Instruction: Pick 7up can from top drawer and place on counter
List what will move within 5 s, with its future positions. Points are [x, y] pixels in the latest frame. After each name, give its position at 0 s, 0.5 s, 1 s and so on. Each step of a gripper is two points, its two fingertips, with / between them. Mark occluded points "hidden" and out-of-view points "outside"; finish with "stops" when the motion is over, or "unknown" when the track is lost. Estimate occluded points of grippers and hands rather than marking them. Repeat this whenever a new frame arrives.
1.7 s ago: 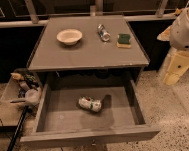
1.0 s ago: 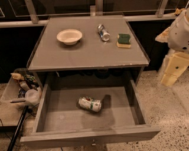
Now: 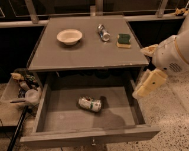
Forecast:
robot gripper with yellow fingers: [135, 96]/[141, 50] [127, 105]/[134, 59] [120, 113]/[127, 68] [114, 116]/[122, 73] [104, 122]/[113, 82] [98, 121]/[110, 84] [94, 120]/[107, 85] [90, 120]/[104, 87] [87, 120]/[100, 88] [85, 118]/[98, 90] [86, 113]/[94, 94]

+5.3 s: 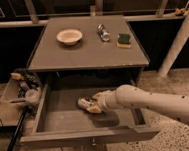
white and green 7up can: [89, 104] [89, 104] [89, 104] [90, 101] [93, 95] [97, 85] [102, 66] [103, 61] [98, 55] [90, 48] [84, 42]
robot gripper with yellow fingers: [87, 109]/[92, 97] [87, 109]/[92, 97] [87, 109]/[92, 97] [88, 106]/[93, 94] [90, 100]/[96, 88] [94, 90]/[100, 76] [100, 72]/[105, 57] [100, 67]/[106, 51] [95, 61]/[101, 46] [88, 53]/[94, 39] [82, 45]/[87, 33]

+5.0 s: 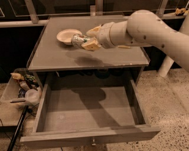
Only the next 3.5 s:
white and green 7up can: [84, 42] [86, 42] [92, 43] [97, 44] stops
robot gripper with yellow fingers: [82, 45]/[87, 33] [84, 44]/[89, 33] [89, 45]/[94, 35] [94, 46]/[100, 36] [94, 46]/[100, 36] [94, 46]/[100, 36] [94, 48]/[101, 36] [92, 56]/[110, 28]

